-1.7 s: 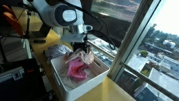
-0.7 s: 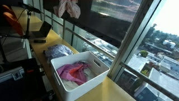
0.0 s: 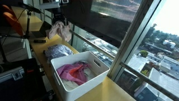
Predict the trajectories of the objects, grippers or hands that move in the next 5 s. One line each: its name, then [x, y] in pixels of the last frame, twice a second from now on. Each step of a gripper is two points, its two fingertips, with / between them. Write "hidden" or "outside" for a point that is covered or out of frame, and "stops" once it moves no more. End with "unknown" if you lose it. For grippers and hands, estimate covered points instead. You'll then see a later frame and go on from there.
pale peach garment: [60, 31] [57, 40] [55, 49] [56, 47] [57, 46] [59, 47] [63, 50] [71, 52] [77, 53] stops
gripper: [63, 30]/[63, 30] [58, 44]/[58, 44] [57, 48]/[57, 48] [55, 47]/[55, 47] [58, 44]/[58, 44] [62, 45]/[61, 45] [71, 38]/[66, 38] [91, 31]/[81, 31] [99, 41]/[88, 39] [90, 55]/[81, 50] [84, 67]/[75, 61]

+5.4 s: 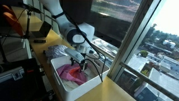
pink and orange garment: [73, 73] [73, 73] [73, 74] [73, 74] [73, 72] [81, 50] [74, 31] [68, 32] [63, 36] [59, 41] [59, 43]
off-white cloth: [73, 79] [74, 79] [74, 79] [74, 79] [75, 77] [81, 59] [71, 39] [66, 39] [61, 43] [56, 47] [56, 49]
gripper: [80, 72]/[73, 66] [76, 79]/[68, 73] [74, 81]/[69, 77] [72, 80]/[70, 79] [74, 73]/[74, 73] [81, 48]/[81, 48] [73, 26]/[73, 26] [61, 30]/[61, 30] [57, 37]/[57, 37] [57, 38]/[57, 38] [59, 41]/[59, 41]

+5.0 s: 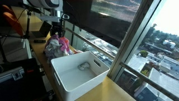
pink and orange garment: [59, 43] [62, 46] [61, 49] stops
off-white cloth: [56, 49] [59, 50] [60, 53] stops
gripper: [59, 41]/[59, 41] [63, 43]/[63, 43] [64, 47]/[64, 47] [66, 42]/[62, 41] [83, 30]/[73, 29] [99, 39]/[89, 37] [98, 52]/[88, 49] [91, 61]/[80, 58] [87, 65]/[77, 64] [87, 62]/[78, 62] [91, 60]/[82, 60]

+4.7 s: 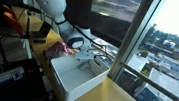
small grey sock: [84, 66] [84, 66] [84, 66] [83, 66] [83, 66] [83, 61] [84, 54] [85, 48] [83, 45] [79, 44] [65, 43]
white plastic basket: [79, 75] [79, 75] [79, 75] [79, 75] [78, 74] [76, 73] [73, 72] [69, 70] [71, 71] [74, 74] [74, 74]
gripper: [88, 61]/[79, 61] [91, 62]/[83, 61] [89, 68]/[81, 65] [85, 69]/[79, 67] [83, 68]/[81, 67] [82, 68]/[81, 68] [84, 64]/[83, 63] [85, 49]/[84, 49] [83, 42]/[82, 42] [79, 43]/[78, 43] [61, 42]/[60, 42]

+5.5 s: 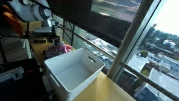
pink and orange garment: [60, 49] [62, 49] [63, 49] [62, 49] [62, 50] [63, 50] [64, 49] [64, 49] [64, 49] [64, 49] [64, 52]
small grey sock: [60, 43] [69, 46] [75, 48] [72, 48] [67, 45] [62, 47] [61, 49] [61, 48] [61, 48] [61, 49] [62, 50]
gripper: [56, 45]/[55, 45] [69, 48]/[68, 48] [75, 48]/[75, 48] [71, 50]/[70, 50] [65, 46]/[64, 45] [59, 52]/[58, 52] [62, 47]/[57, 46] [65, 33]/[58, 33] [66, 40]/[59, 39] [67, 48]/[60, 45] [67, 56]/[62, 52]

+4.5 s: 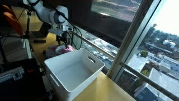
pink and orange garment: [64, 49] [64, 52] [69, 52] [70, 51] [72, 44] [80, 34] [96, 29] [103, 49] [84, 57] [76, 68] [71, 79]
off-white cloth: [60, 52] [61, 53] [65, 53] [66, 52] [67, 45] [72, 36] [85, 30] [90, 49] [75, 55] [67, 73] [68, 84]
small grey sock: [61, 49] [62, 50] [67, 50] [66, 47] [66, 33] [66, 20] hidden [88, 11] [75, 29] [70, 47] [71, 74]
gripper: [67, 48]/[60, 46] [68, 56]/[62, 52] [72, 57]/[67, 53] [71, 53]/[69, 52] [71, 41]/[70, 40] [78, 17]/[76, 17] outside [101, 25]/[99, 24] [86, 39]/[85, 38] [78, 52]/[76, 49] [83, 50]/[75, 44]

